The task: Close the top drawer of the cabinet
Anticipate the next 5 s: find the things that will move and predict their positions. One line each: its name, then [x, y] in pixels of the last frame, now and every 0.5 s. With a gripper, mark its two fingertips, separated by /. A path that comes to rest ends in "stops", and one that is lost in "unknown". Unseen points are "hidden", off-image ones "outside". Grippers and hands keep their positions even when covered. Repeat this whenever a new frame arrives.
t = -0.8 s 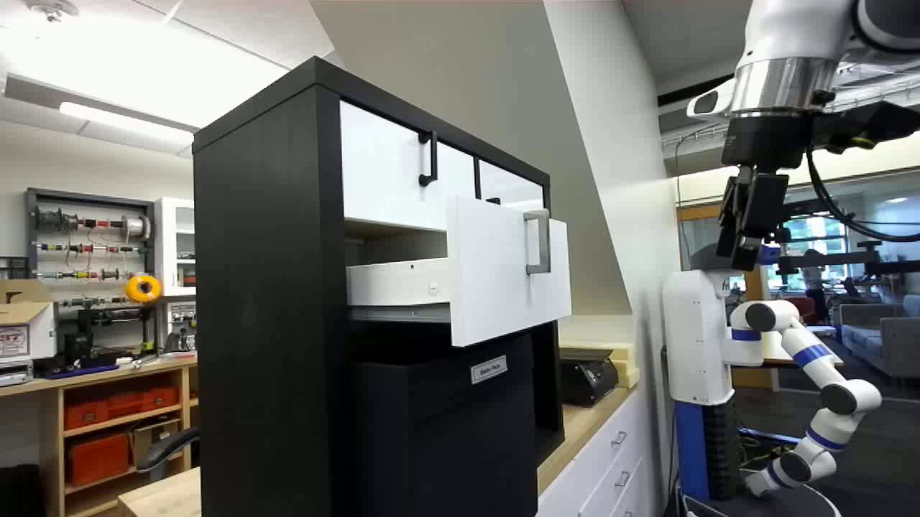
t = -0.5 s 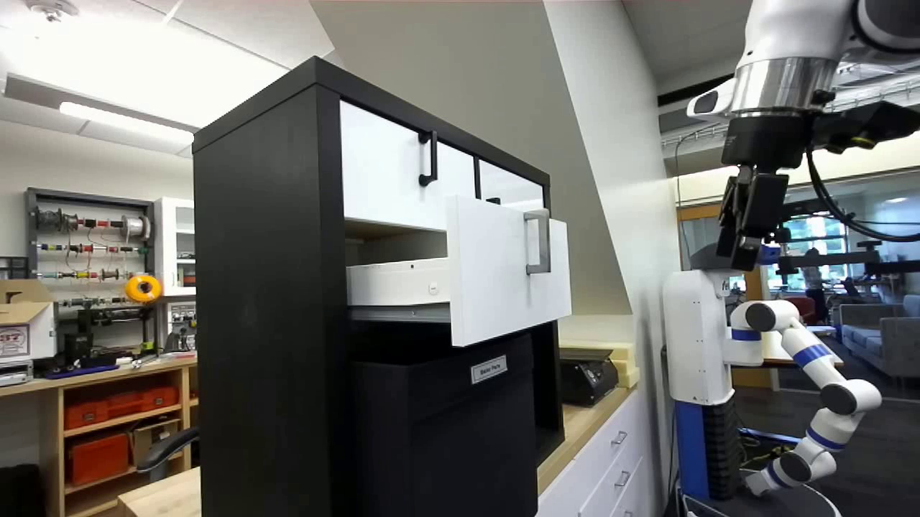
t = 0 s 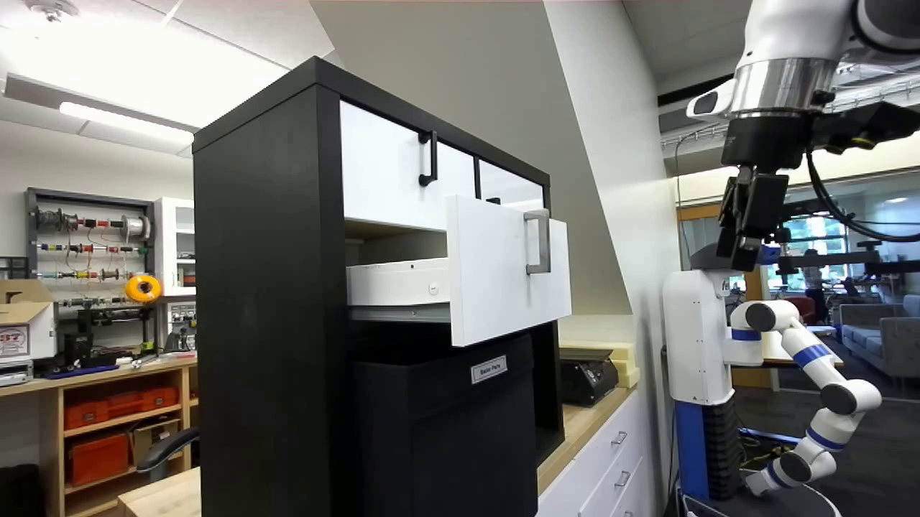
white drawer with gray handle: [477, 274] [477, 274] [477, 274] [477, 274] [477, 274] [477, 274] [476, 274] [473, 274] [461, 275] [441, 276] [424, 277]
black robot gripper: [724, 256]/[743, 269] [712, 261]/[728, 273] [651, 253]/[670, 259] [586, 243]/[608, 245] [543, 238]/[574, 241] [538, 241]/[562, 241] [537, 241]/[551, 241] [534, 240]/[543, 242] [515, 241]/[523, 244] [481, 245]/[488, 247] [453, 251]/[462, 252]

